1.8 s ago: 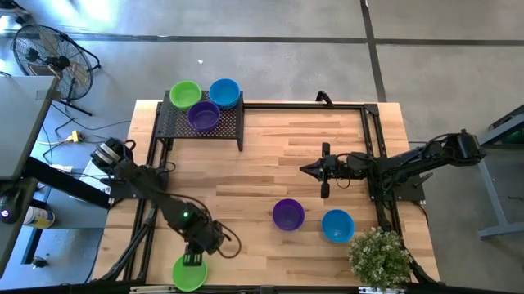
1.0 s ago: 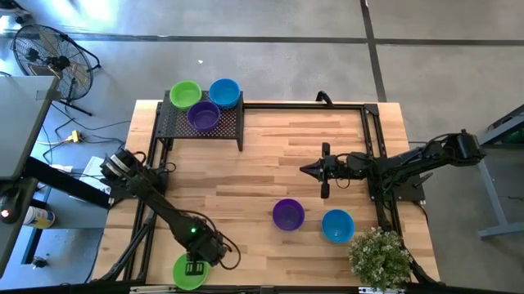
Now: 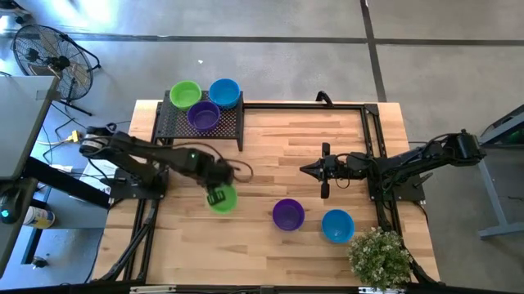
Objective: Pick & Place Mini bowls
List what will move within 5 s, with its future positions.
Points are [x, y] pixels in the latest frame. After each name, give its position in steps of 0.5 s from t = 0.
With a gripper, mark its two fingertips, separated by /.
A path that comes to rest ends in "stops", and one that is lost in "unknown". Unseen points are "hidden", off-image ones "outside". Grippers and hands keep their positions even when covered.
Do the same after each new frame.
green mini bowl: [222, 198] [219, 180] [219, 180] [219, 180] [219, 180] [219, 180] [221, 178] [220, 178] [219, 178] [217, 177] [214, 159]
robot's left gripper: [217, 184]/[217, 184] [211, 168]/[211, 169] [207, 165]/[209, 169] [223, 180]/[224, 181] [221, 182]/[221, 182] [223, 180]/[223, 180] [224, 177]/[224, 177] [221, 182]/[221, 185] [221, 187]/[222, 196] [220, 189]/[221, 192] [221, 184]/[221, 185]
robot's right gripper: [300, 169]/[300, 169] [300, 169]/[300, 169] [300, 168]/[300, 168] [300, 168]/[300, 168] [300, 168]/[300, 168] [302, 158]/[302, 158] [305, 156]/[305, 156] [308, 156]/[308, 156] [306, 161]/[306, 161] stops

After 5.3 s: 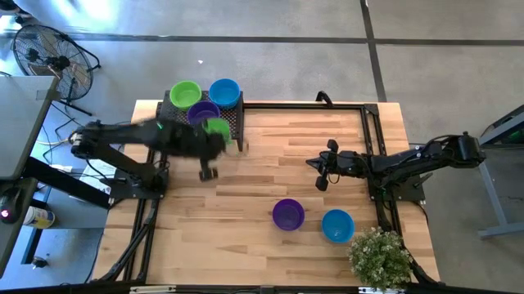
green mini bowl: [215, 133] [192, 88] [185, 90] [183, 92] stops
robot's left gripper: [219, 152]/[219, 152] [199, 94]/[199, 94] [195, 89]/[195, 89] [195, 99]/[195, 99] [193, 99]/[195, 101] [189, 95]/[192, 100] [196, 91]/[198, 93] [230, 143]/[230, 144] [230, 161]/[230, 161] stops
robot's right gripper: [305, 162]/[305, 162] [305, 162]/[305, 162] [305, 163]/[305, 163] [305, 163]/[305, 163] [305, 163]/[305, 163] [305, 163]/[305, 163] [304, 166]/[304, 166] [302, 174]/[302, 173] [306, 205]/[305, 197] [304, 226]/[301, 220] [299, 223]/[298, 221]

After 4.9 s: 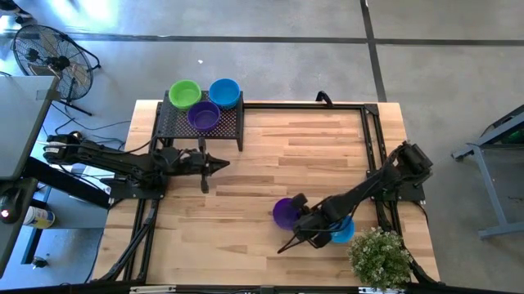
purple mini bowl: [288, 214] [274, 203] [259, 192] [252, 192] [251, 191] [244, 177] [230, 150] [217, 131] [205, 114] stops
robot's left gripper: [230, 163]/[230, 163] [230, 172]/[230, 172] [232, 176]/[232, 179] [242, 188]/[238, 197] [242, 198]/[240, 200] [239, 192]/[239, 192] [226, 168]/[226, 168] [210, 129]/[210, 129] [206, 120]/[206, 120] [205, 123]/[206, 125] [203, 119]/[204, 126]
robot's right gripper: [301, 224]/[299, 222] [287, 214]/[287, 214] [265, 198]/[265, 198] [261, 202]/[261, 202] [260, 204]/[260, 203] [274, 197]/[271, 192] [281, 199]/[281, 199] [281, 195]/[281, 195] stops

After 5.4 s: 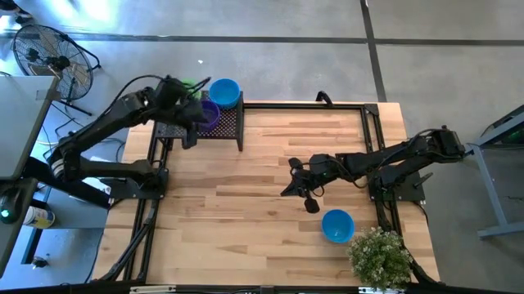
blue mini bowl: [337, 225] [337, 225] [333, 226] [326, 228] [321, 229] [320, 230] [319, 231] [298, 215] [265, 194] [254, 189] [250, 189]
robot's left gripper: [209, 122]/[209, 128] [241, 158]/[241, 158] [247, 168]/[247, 168] [247, 169]/[247, 169] [246, 169]/[246, 169] stops
robot's right gripper: [281, 195]/[281, 195] [309, 200]/[309, 200] [350, 217]/[354, 213] [344, 222]/[346, 219] [328, 214]/[328, 214] [329, 212]/[332, 210] [325, 221]/[328, 217] [309, 211]/[309, 211] [273, 182]/[273, 181] [257, 178]/[258, 176] [266, 173]/[266, 173]

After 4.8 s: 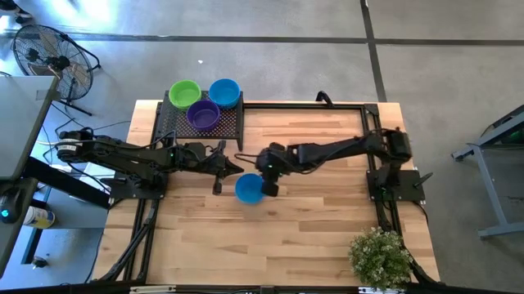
blue mini bowl: [250, 189] [250, 189] [250, 189] [250, 189] [250, 189] [250, 187] [251, 177] [250, 137] [229, 94] [223, 89] [224, 90]
robot's left gripper: [244, 171]/[244, 171] [245, 169]/[245, 169] [242, 169]/[242, 169] [246, 187]/[245, 195] [256, 197]/[255, 206] [253, 200]/[253, 206] [253, 198]/[253, 198] [256, 156]/[256, 157] [233, 94]/[233, 94] stops
robot's right gripper: [260, 176]/[261, 172] [278, 171]/[278, 170] [289, 168]/[289, 168] stops

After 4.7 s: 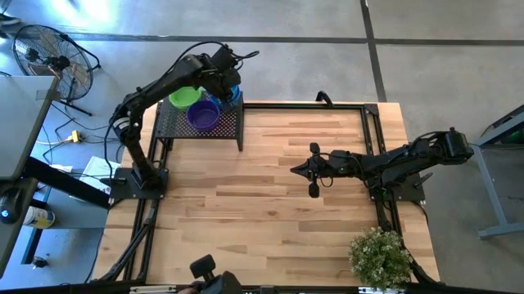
robot's left gripper: [231, 97]/[231, 97] [230, 96]/[232, 99] [236, 95]/[236, 95] [252, 114]/[252, 114] [244, 137]/[244, 137] [229, 143]/[229, 143] [220, 143]/[220, 143] [211, 145]/[211, 145] [205, 146]/[205, 146] [208, 153]/[208, 153] [208, 153]/[208, 153]
robot's right gripper: [290, 171]/[290, 170] [290, 171]/[290, 171] [290, 171]/[290, 171] [290, 166]/[290, 166] [299, 144]/[299, 144] [314, 148]/[314, 148] [325, 150]/[325, 150] [327, 150]/[327, 150] [332, 150]/[332, 150] [332, 148]/[332, 148] [334, 141]/[334, 141]

